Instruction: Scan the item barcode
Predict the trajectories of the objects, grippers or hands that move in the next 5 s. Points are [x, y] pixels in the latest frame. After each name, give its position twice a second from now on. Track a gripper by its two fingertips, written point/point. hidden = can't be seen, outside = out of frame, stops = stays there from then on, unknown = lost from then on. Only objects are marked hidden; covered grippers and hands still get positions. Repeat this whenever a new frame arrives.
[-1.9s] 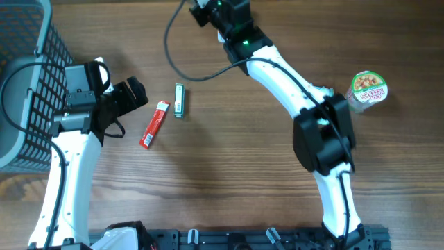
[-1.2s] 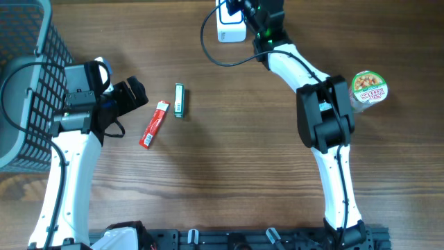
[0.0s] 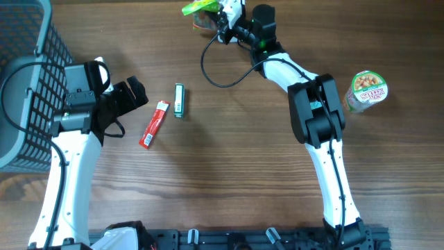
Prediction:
green snack bag: [204, 15] [204, 9] [204, 3] [205, 0] hidden [269, 29] [289, 65] [309, 98] [320, 113] [331, 120] [336, 121]
robot's right gripper: [208, 13]/[208, 12] outside outside outside outside outside [287, 71]/[288, 71] [313, 102]/[314, 102] [319, 107]/[330, 104] [327, 91]/[361, 82] [226, 73]/[259, 65]

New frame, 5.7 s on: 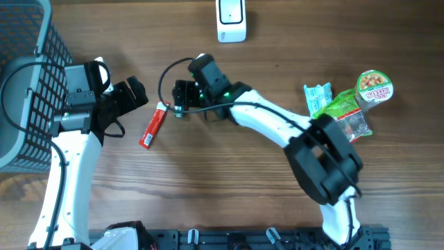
small green and white box: [179, 100] [179, 100] [181, 100] [192, 101] [193, 103] [193, 103] [201, 110] [200, 110] [201, 110] [199, 111] [198, 114]
robot's right gripper: [173, 94]/[199, 95] [173, 98]/[193, 98] [180, 97]/[190, 96] [199, 94]/[211, 93] [191, 79]/[213, 78] [187, 83]/[205, 82] [201, 99]/[220, 98] [208, 108]/[224, 103] [206, 109]/[215, 85] [202, 121]/[208, 96] [201, 133]/[208, 117]

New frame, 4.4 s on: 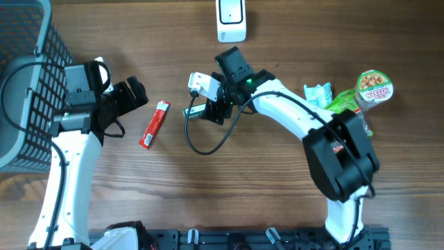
small green and white box: [199, 110] [198, 114] [197, 116] [197, 117] [197, 117] [197, 117] [196, 117] [207, 112] [221, 107] [232, 102] [232, 103]
robot's right gripper: [201, 117]/[207, 91] [203, 133]/[209, 114] [193, 130]/[207, 116] [197, 126]/[215, 114] [196, 118]/[210, 108] [198, 124]/[207, 118] [199, 126]/[208, 120] [200, 126]/[205, 122] [226, 103]/[233, 100] [232, 109]/[241, 105] [221, 111]/[250, 100]

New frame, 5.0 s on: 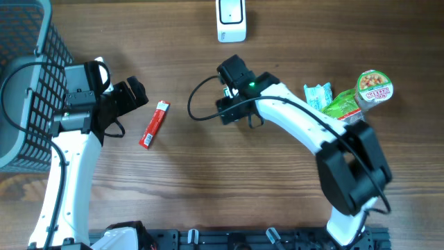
robot's right gripper: [223, 113]/[249, 103] [223, 111]/[244, 106] [221, 113]/[239, 110] [221, 113]/[232, 111] [224, 112]/[235, 111] [226, 112]/[234, 112] [228, 114]/[236, 112] [229, 112]/[236, 110] [228, 107]/[235, 105] [221, 104]/[240, 99] [219, 112]/[240, 108]

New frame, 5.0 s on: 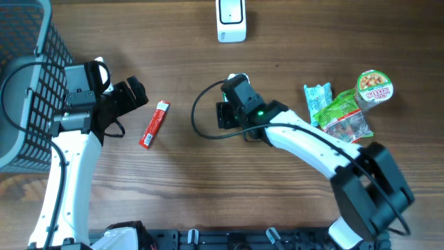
robot's right gripper: [220, 113]/[240, 110] [219, 116]/[234, 114] [221, 117]/[231, 115] [224, 114]/[234, 112] [220, 112]/[236, 107] [216, 110]/[230, 106] [212, 111]/[226, 107] [210, 112]/[226, 110] [217, 116]/[234, 115] [223, 114]/[237, 111] [222, 113]/[235, 109]

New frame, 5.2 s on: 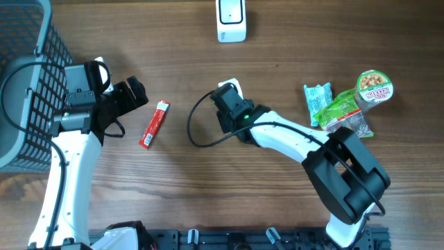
small green and white box: hidden hidden hidden [224, 93] [221, 37] [213, 9] [230, 11] [234, 14] [228, 17] stops
robot's right gripper: [228, 114]/[238, 110] [227, 118]/[236, 114] [229, 116]/[234, 115] [228, 108]/[232, 106] [218, 47]/[223, 45] [214, 17]/[216, 18] [240, 14]/[239, 17] [239, 21]/[239, 25] [230, 26]/[230, 29] [232, 27]/[232, 31] [235, 20]/[235, 23]

